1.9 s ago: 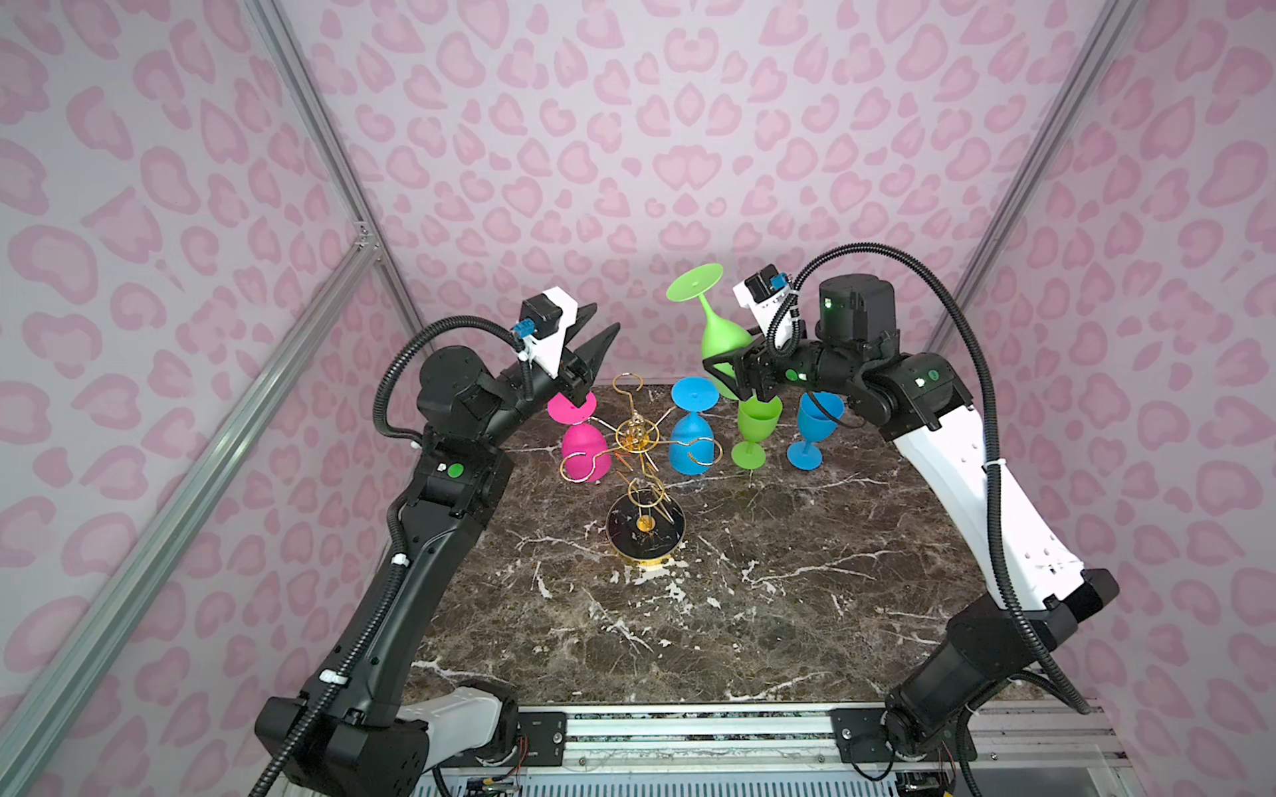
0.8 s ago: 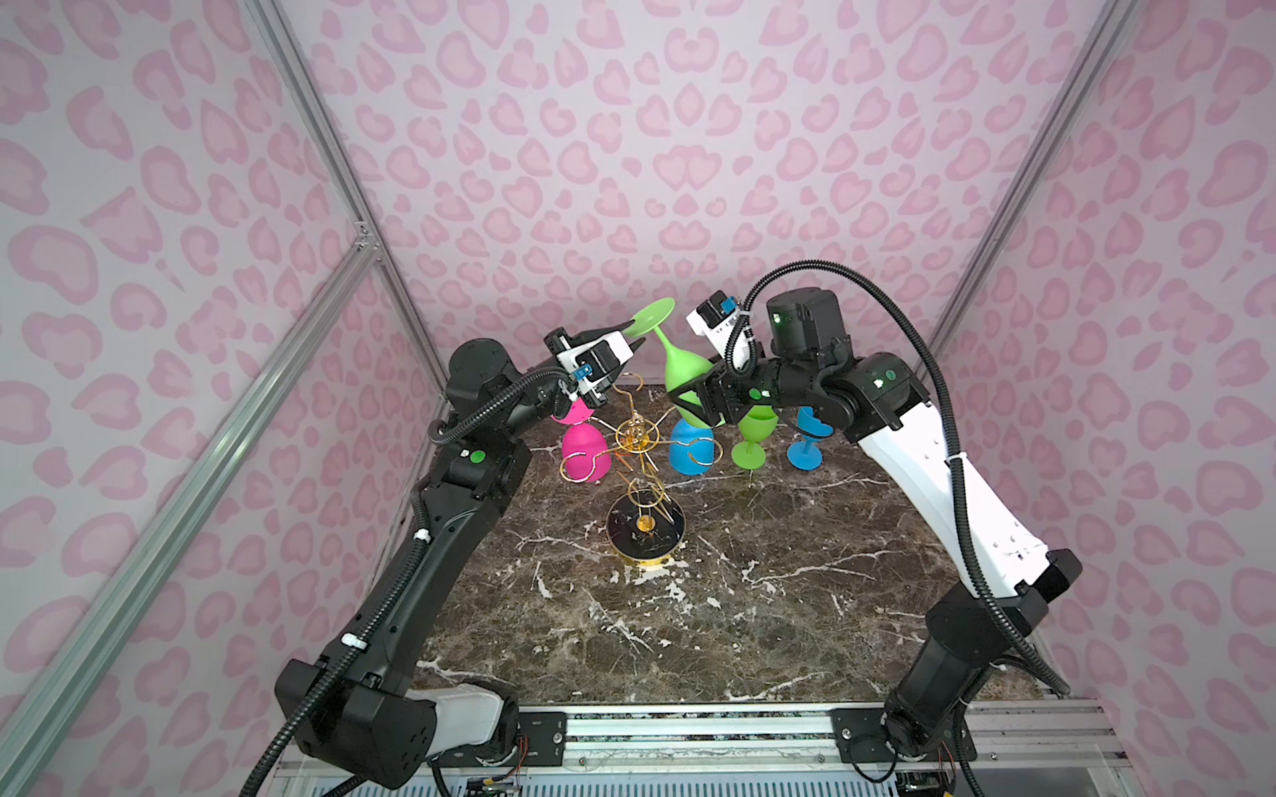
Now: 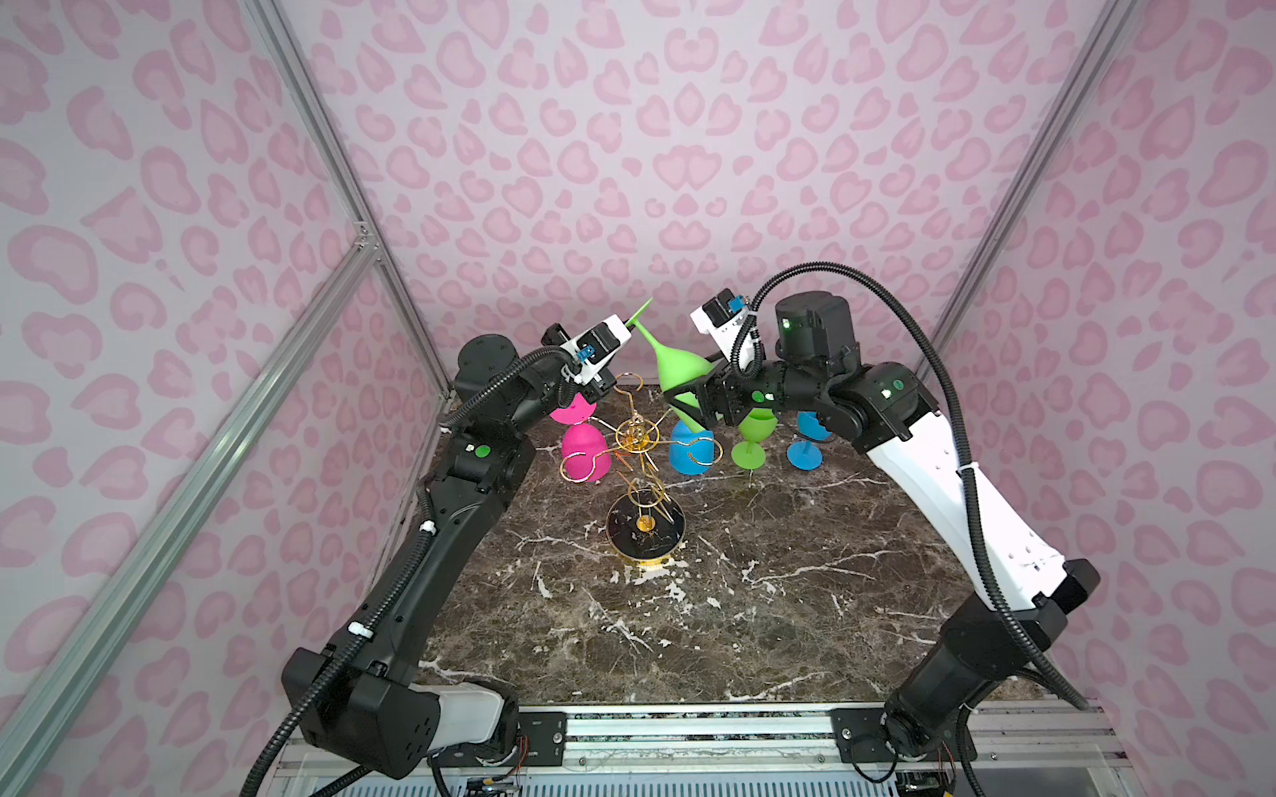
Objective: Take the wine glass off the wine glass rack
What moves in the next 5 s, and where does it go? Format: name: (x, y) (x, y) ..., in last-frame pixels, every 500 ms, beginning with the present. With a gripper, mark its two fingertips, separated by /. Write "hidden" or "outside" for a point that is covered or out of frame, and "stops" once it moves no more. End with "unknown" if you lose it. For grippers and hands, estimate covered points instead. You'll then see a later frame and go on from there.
green wine glass: (678, 371) (670, 339) (671, 340) (671, 338) (670, 334) (710, 303) (843, 307) (875, 343) (876, 383) (875, 409) (870, 414)
robot's left gripper: (630, 322)/(632, 325) (606, 306)/(608, 308) (607, 308)/(609, 310) (609, 309)/(611, 311) (607, 309)/(609, 311) (581, 293)/(616, 315) (521, 281)/(580, 302) (502, 296)/(568, 314) (479, 301)/(551, 319) (475, 309)/(547, 328) (467, 311)/(541, 329)
robot's right gripper: (666, 397)/(696, 369) (737, 381)/(765, 352) (746, 364)/(763, 352) (704, 348)/(720, 340) (702, 338)/(703, 337) (727, 319)/(728, 319) (880, 307)/(882, 308) (924, 362)/(927, 363) (910, 398)/(912, 398) (899, 411)/(900, 411) (893, 420)/(895, 420)

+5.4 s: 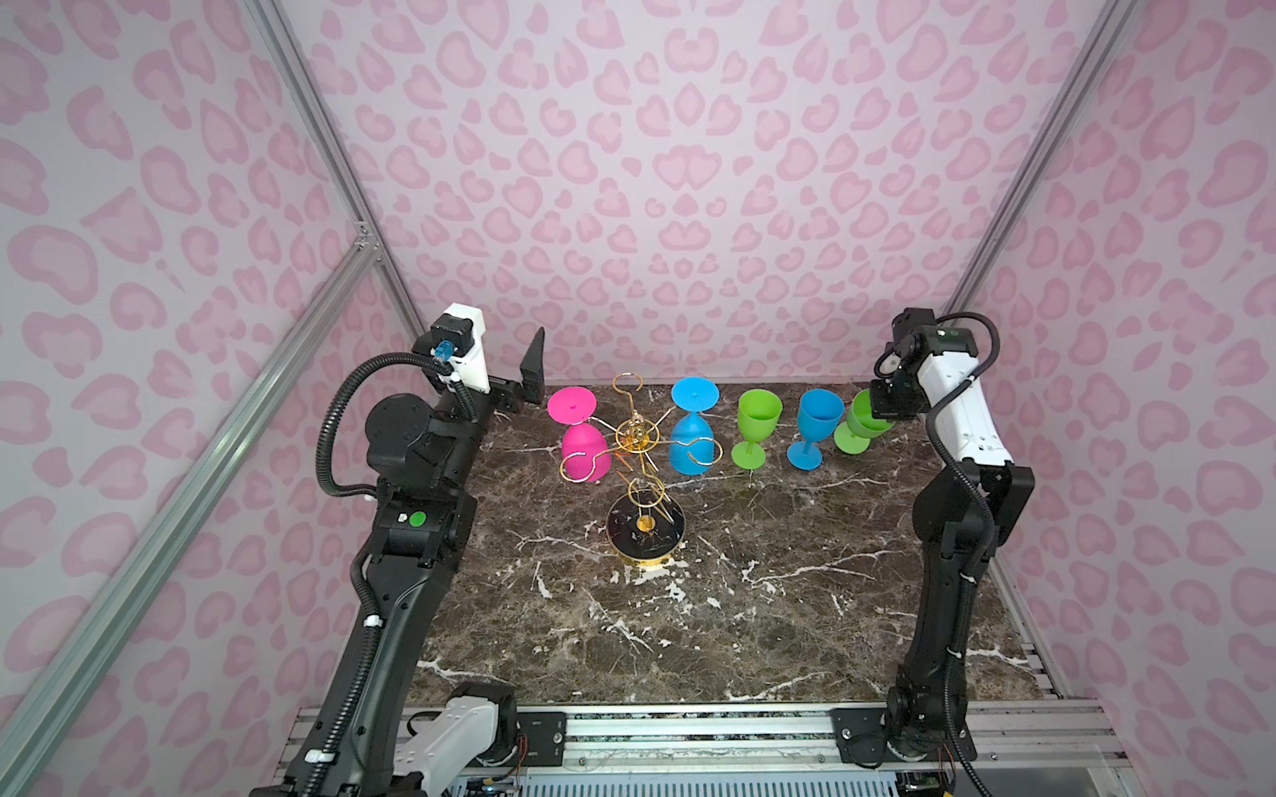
robot's left gripper: (467, 311)/(540, 330) (470, 312)/(543, 331) (470, 312)/(542, 332) (472, 312)/(544, 333) (472, 313)/(544, 333) (467, 313)/(540, 331) (456, 314)/(528, 324) (440, 351)/(502, 339) (502, 406)/(520, 385) (536, 411)/(542, 399) (554, 412)/(558, 404)
robot's right gripper: (889, 419)/(891, 419) (887, 424)/(889, 424) (885, 425)/(888, 425) (882, 425)/(892, 425) (876, 414)/(894, 415) (872, 416)/(893, 418) (877, 398)/(907, 401) (801, 403)/(849, 396) (784, 401)/(831, 389) (777, 410)/(821, 399) (774, 412)/(817, 401)

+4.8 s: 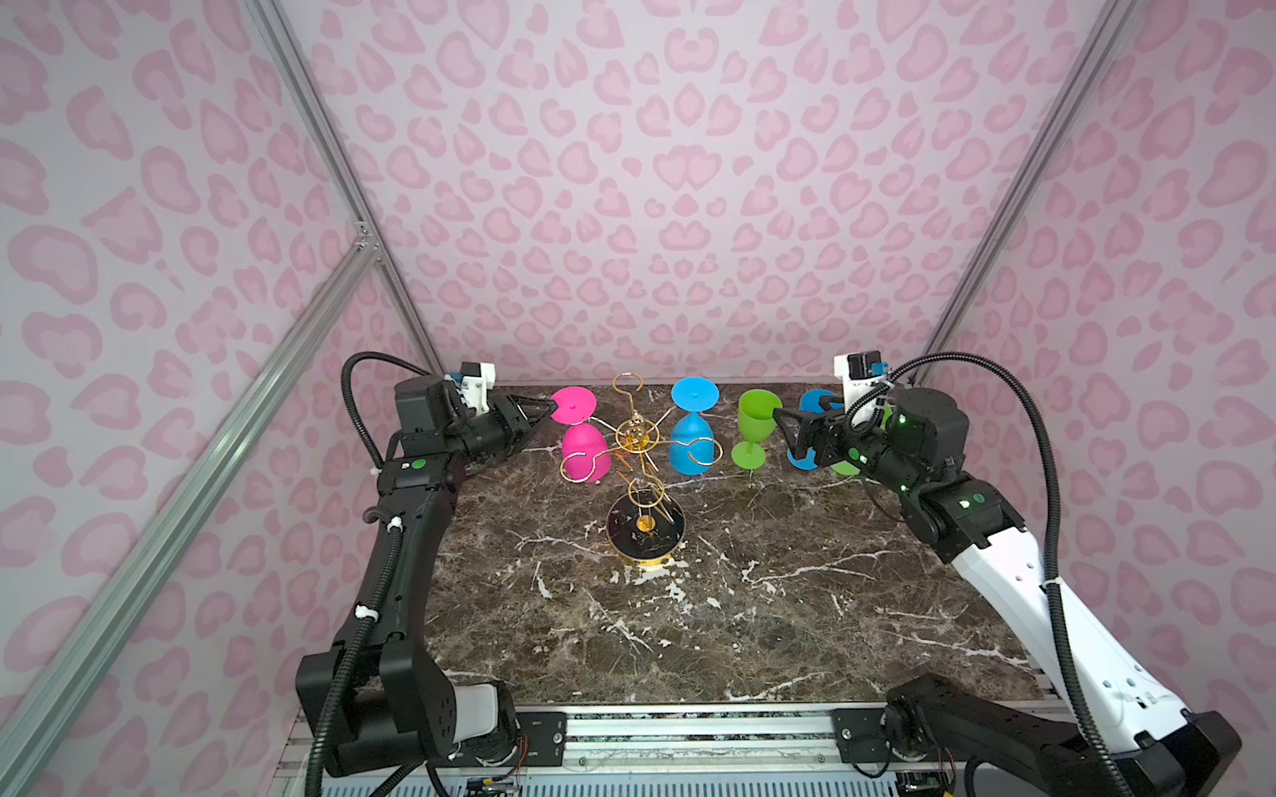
pink wine glass: (582, 438) (583, 437) (578, 432) (579, 429) (583, 431) (587, 435) (590, 438) (594, 428) (592, 414) (573, 371) (554, 328)
robot's left gripper: (551, 414)/(556, 404) (557, 411)/(560, 406) (557, 405)/(558, 403) (560, 402)/(560, 401) (562, 406)/(562, 405) (563, 411)/(564, 410) (574, 413)/(574, 412) (575, 402)/(575, 401) (569, 388)/(570, 387) (532, 362)/(532, 361) (492, 313)/(492, 312)

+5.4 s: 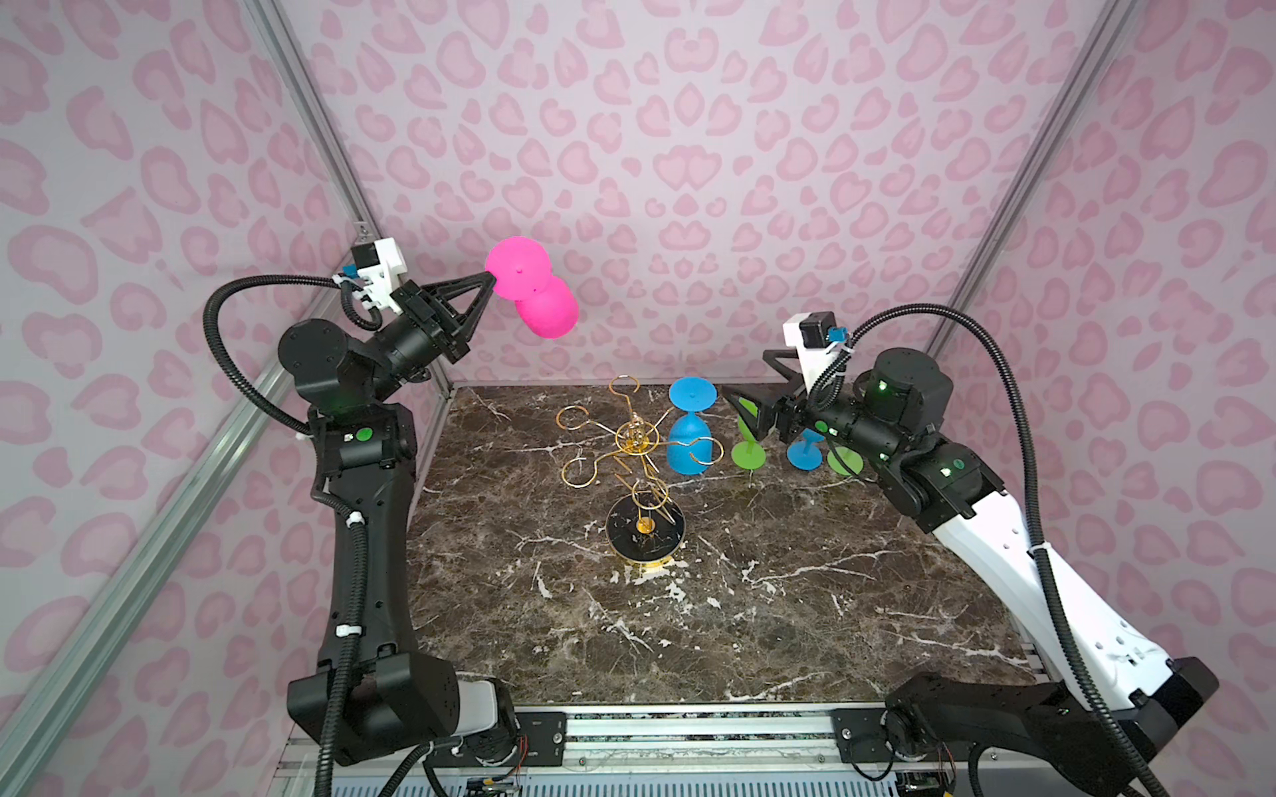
pink wine glass: (538, 293) (592, 288) (630, 286) (645, 290) (649, 294) (655, 293) (665, 272) (702, 286) (725, 315) (708, 338) (684, 355)
robot's left gripper: (494, 279)/(494, 278) (547, 268)/(547, 267) (580, 267)/(579, 265) (596, 274)/(596, 272) (599, 275)/(598, 274) (600, 275)/(599, 273) (605, 279)/(597, 264) (598, 273)/(599, 264) (584, 285)/(602, 298) (616, 300)/(630, 324) (629, 306)/(640, 327)
robot's right gripper: (723, 389)/(762, 357) (662, 366)/(701, 314) (637, 338)/(679, 284) (629, 327)/(671, 276) (632, 325)/(670, 279) (639, 326)/(673, 285) (649, 313)/(684, 276) (690, 323)/(724, 296) (715, 349)/(749, 327) (698, 370)/(728, 348) (674, 387)/(702, 364)

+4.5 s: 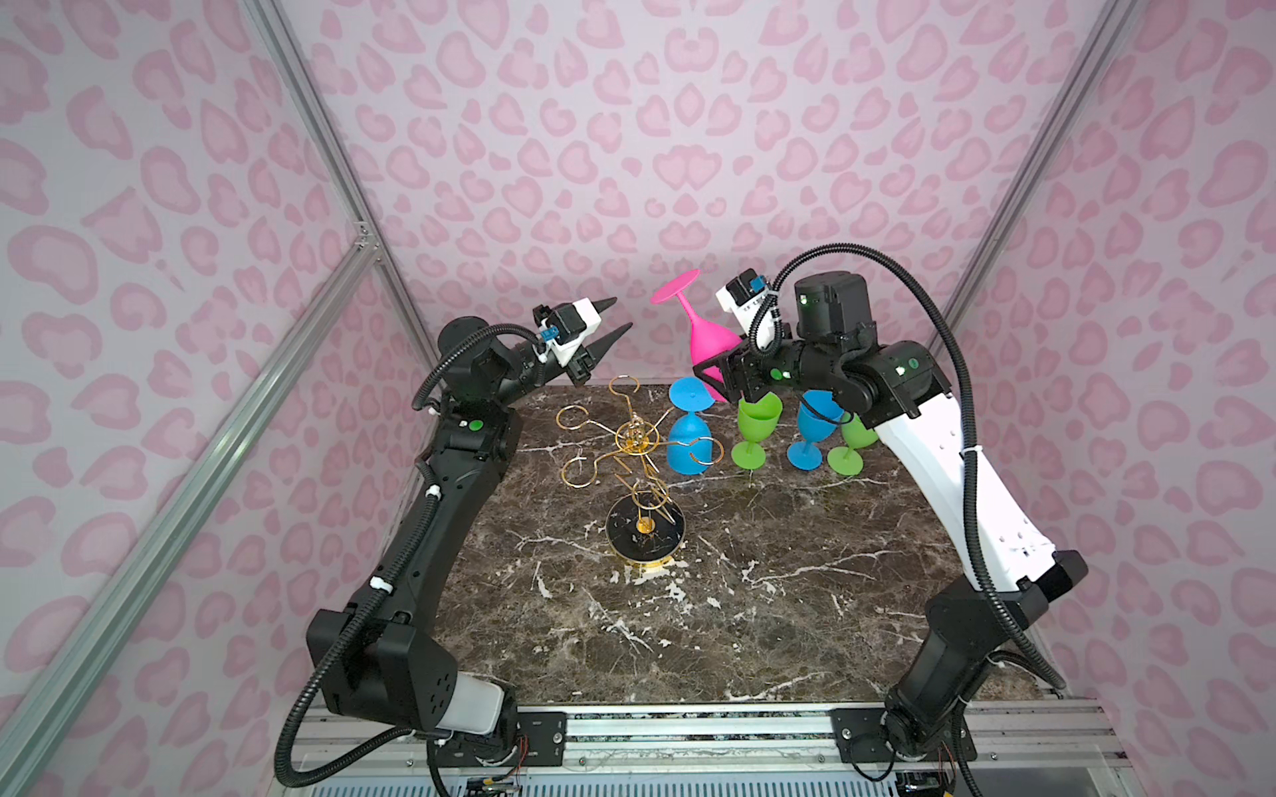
pink wine glass: (706, 339) (683, 356) (676, 360) (683, 352) (676, 338) (667, 324) (663, 317) (661, 314) (702, 340) (764, 381) (827, 423)
robot's left gripper: (617, 301)/(631, 325) (629, 307)/(640, 327) (636, 313)/(640, 320) (633, 308)/(635, 310) (595, 286)/(597, 288) (599, 294)/(601, 295) (601, 297)/(603, 298) (599, 296)/(601, 298) (586, 288)/(610, 302) (534, 282)/(591, 303) (488, 316)/(538, 318)
robot's right gripper: (696, 370)/(726, 349) (673, 387)/(701, 365) (666, 392)/(693, 370) (676, 388)/(712, 358) (762, 378)/(796, 353) (742, 354)/(761, 341) (715, 324)/(728, 315) (696, 313)/(698, 312) (709, 306)/(710, 306) (820, 323)/(822, 323) (895, 403)/(897, 403)

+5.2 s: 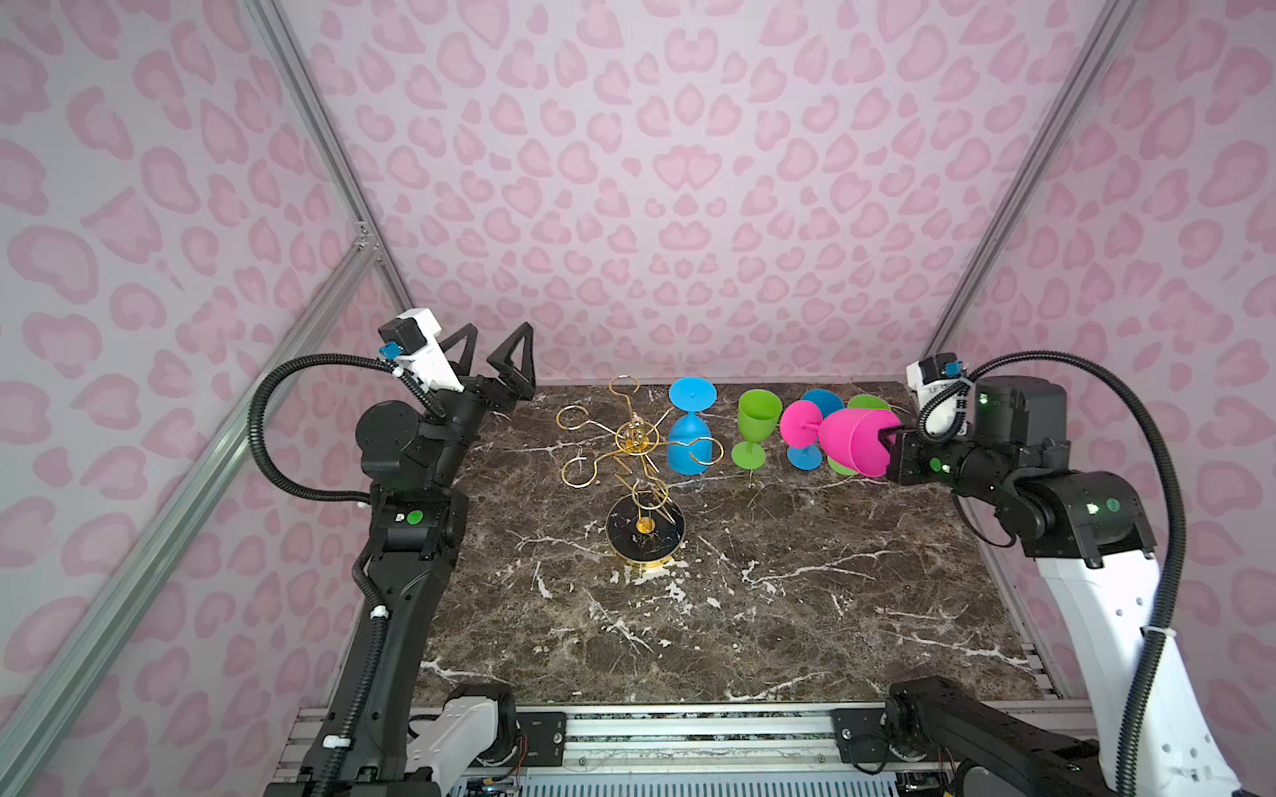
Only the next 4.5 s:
pink wine glass: (847, 436) (814, 456) (784, 471) (771, 472) stops
robot's left gripper: (477, 326)/(530, 327) (472, 337)/(527, 337) (469, 345)/(526, 347) (470, 346)/(528, 350) (469, 347)/(527, 351) (474, 354)/(531, 357) stops
robot's right gripper: (880, 434)/(882, 433) (831, 471)/(833, 471) (801, 461)/(803, 460) (790, 461)/(792, 461) (784, 457)/(794, 454) (786, 419)/(797, 417) (749, 394)/(758, 397) (727, 378)/(733, 383) (710, 380)/(715, 385) (707, 379)/(710, 383)

